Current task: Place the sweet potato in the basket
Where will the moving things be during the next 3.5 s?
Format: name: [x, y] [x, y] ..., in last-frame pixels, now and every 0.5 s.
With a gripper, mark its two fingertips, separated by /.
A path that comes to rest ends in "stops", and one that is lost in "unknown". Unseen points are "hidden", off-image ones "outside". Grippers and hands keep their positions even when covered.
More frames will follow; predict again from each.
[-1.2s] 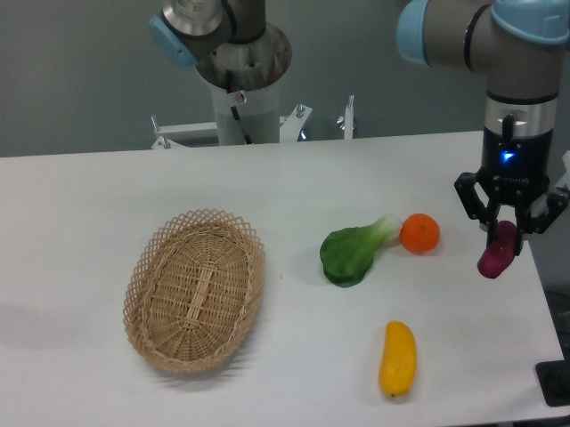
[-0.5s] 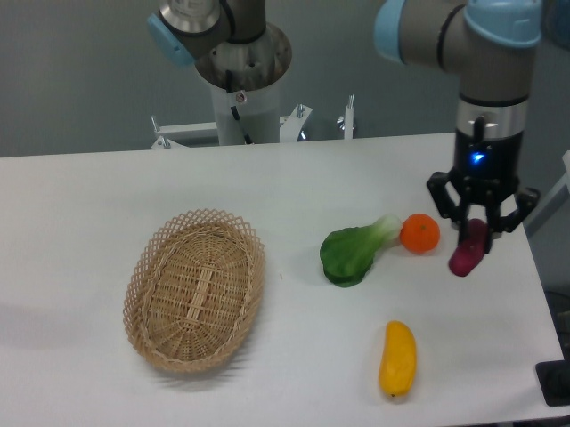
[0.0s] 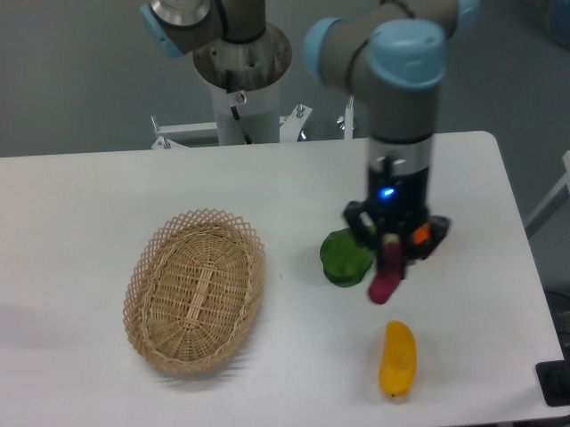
purple sweet potato: [387, 274] [271, 300] [206, 299] [175, 296] [177, 293] [178, 288] stops
gripper: [399, 273]/[377, 268] [285, 300]/[266, 295] [206, 302]/[190, 293] [186, 297]/[171, 287] [193, 293]/[169, 274] [220, 301]/[181, 277] [315, 308]/[263, 293] [440, 268]/[386, 251]

